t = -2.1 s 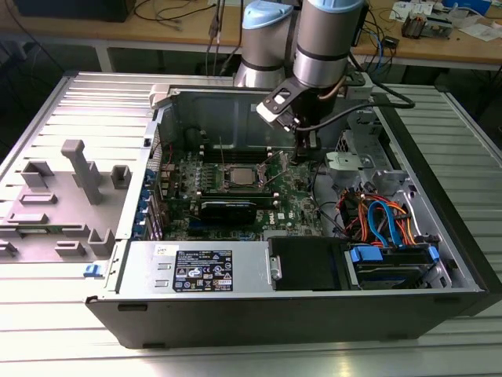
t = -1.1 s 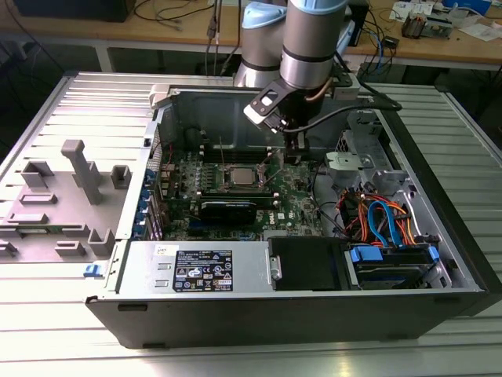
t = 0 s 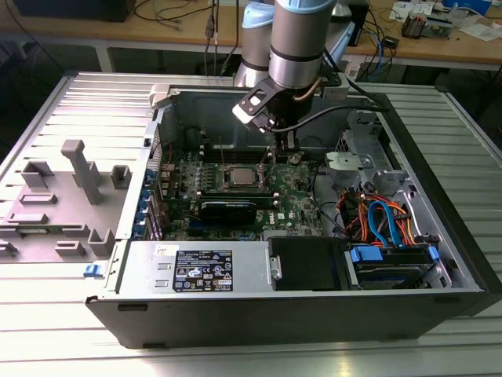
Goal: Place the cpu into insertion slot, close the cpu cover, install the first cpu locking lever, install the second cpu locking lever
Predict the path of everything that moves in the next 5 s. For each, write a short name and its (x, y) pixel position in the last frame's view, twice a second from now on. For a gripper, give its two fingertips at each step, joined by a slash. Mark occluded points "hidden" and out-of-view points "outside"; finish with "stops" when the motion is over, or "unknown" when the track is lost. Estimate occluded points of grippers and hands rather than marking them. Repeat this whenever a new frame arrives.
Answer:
metal CPU socket cover: (267, 164) (267, 164) (267, 164) (266, 164) (265, 163) (264, 163) (264, 163) (262, 163) (262, 163) (261, 163) (254, 168)
gripper: (280, 162)/(280, 162) (280, 162)/(280, 162) (279, 162)/(279, 162) (278, 162)/(278, 162) (277, 162)/(277, 162) (275, 162)/(275, 162) (274, 162)/(274, 162) (273, 162)/(273, 162) stops

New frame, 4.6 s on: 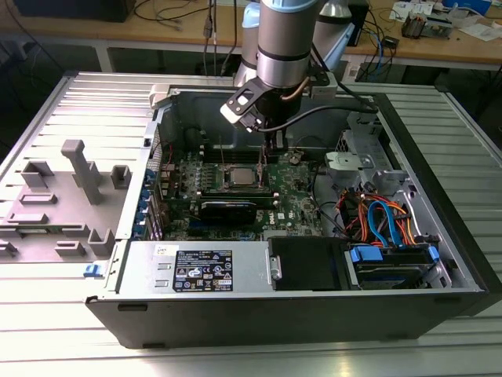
metal CPU socket cover: (260, 163) (253, 169) (245, 174) stops
metal CPU locking lever: (264, 172) (264, 172) (264, 172) (263, 172) (262, 172) (260, 172) (259, 172) (258, 172) (257, 172) (254, 174) (252, 176)
gripper: (271, 162)/(271, 162) (270, 162)/(270, 162) (270, 162)/(270, 162) (269, 162)/(269, 162) (266, 163)/(266, 162) (263, 163)/(263, 163) (261, 164)/(261, 164) (261, 164)/(261, 164) (259, 164)/(259, 164) (250, 167)/(250, 167) (242, 169)/(242, 169)

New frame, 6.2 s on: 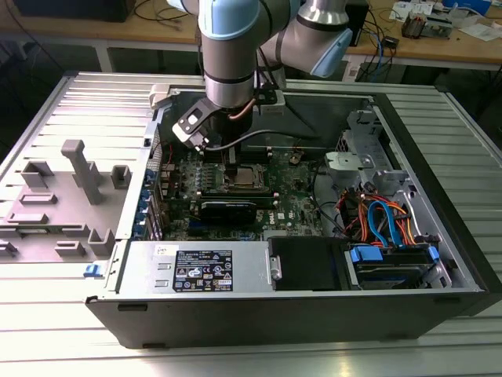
gripper: (232, 174)/(232, 174) (231, 176)/(231, 175) (231, 176)/(231, 176) (231, 174)/(231, 174) (233, 174)/(233, 174) (239, 174)/(239, 174) (240, 174)/(240, 174) (240, 174)/(240, 174) (240, 174)/(240, 173) (240, 171)/(240, 170) (240, 168)/(240, 167)

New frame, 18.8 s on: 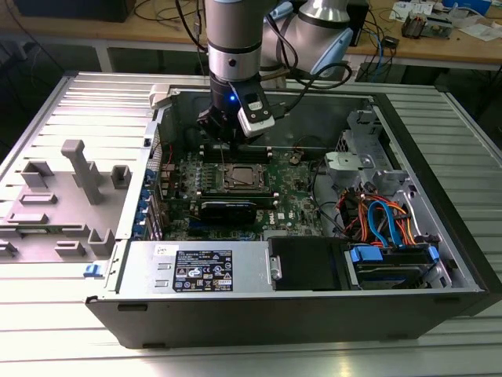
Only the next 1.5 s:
gripper: (234, 157)/(234, 157) (229, 156)/(229, 156) (220, 156)/(219, 156) (218, 156)/(217, 156)

